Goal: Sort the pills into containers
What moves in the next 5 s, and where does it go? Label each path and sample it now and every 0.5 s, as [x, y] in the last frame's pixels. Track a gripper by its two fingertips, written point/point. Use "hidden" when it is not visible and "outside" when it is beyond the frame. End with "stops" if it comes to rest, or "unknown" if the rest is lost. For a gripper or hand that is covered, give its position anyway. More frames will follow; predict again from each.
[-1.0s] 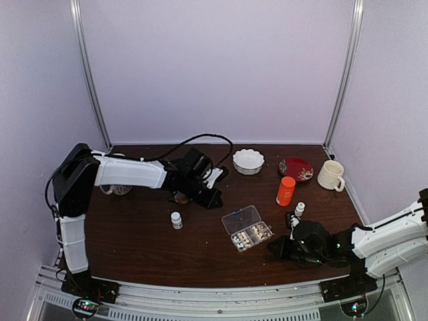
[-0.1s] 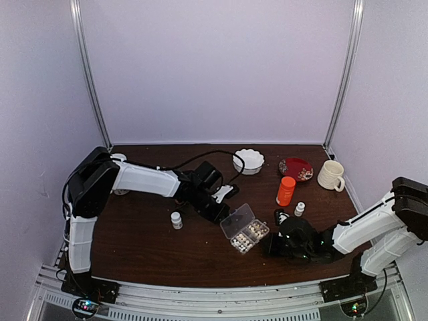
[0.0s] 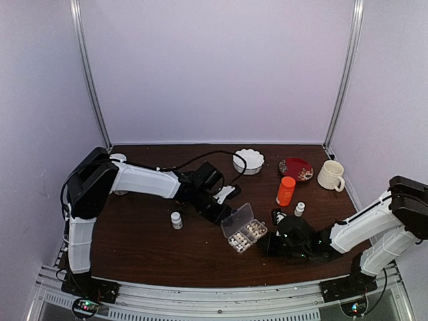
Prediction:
clear plastic pill organizer box: [243, 228] [242, 233] [241, 237] [243, 239] stops
robot's left gripper: [232, 225]/[232, 225] [232, 223]/[238, 226] [231, 228]/[239, 233] [232, 228]/[241, 235] [232, 228]/[241, 235] [232, 228]/[241, 235] [236, 232]/[241, 235] [237, 229]/[241, 231] [234, 226]/[242, 231] [215, 187]/[226, 194] [126, 170]/[149, 176]
robot's right gripper: [258, 243]/[258, 243] [253, 243]/[253, 243] [254, 242]/[254, 242] [257, 240]/[261, 241] [249, 238]/[260, 239] [259, 242]/[261, 242] [255, 245]/[255, 245] [252, 244]/[252, 244] [261, 234]/[262, 234] [281, 213]/[281, 213] [324, 173]/[336, 174]

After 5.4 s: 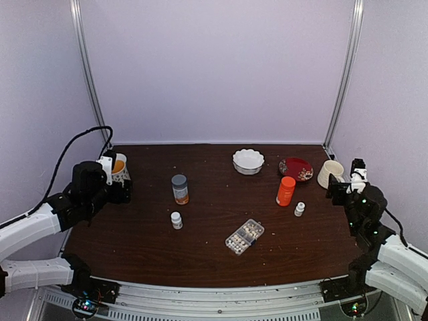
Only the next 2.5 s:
robot's left gripper: [107, 178]/[131, 182] [89, 171]/[115, 174] [87, 173]/[111, 175] [93, 173]/[115, 176] stops
robot's right gripper: [330, 175]/[353, 177] [326, 174]/[349, 176] [328, 170]/[352, 174] stops

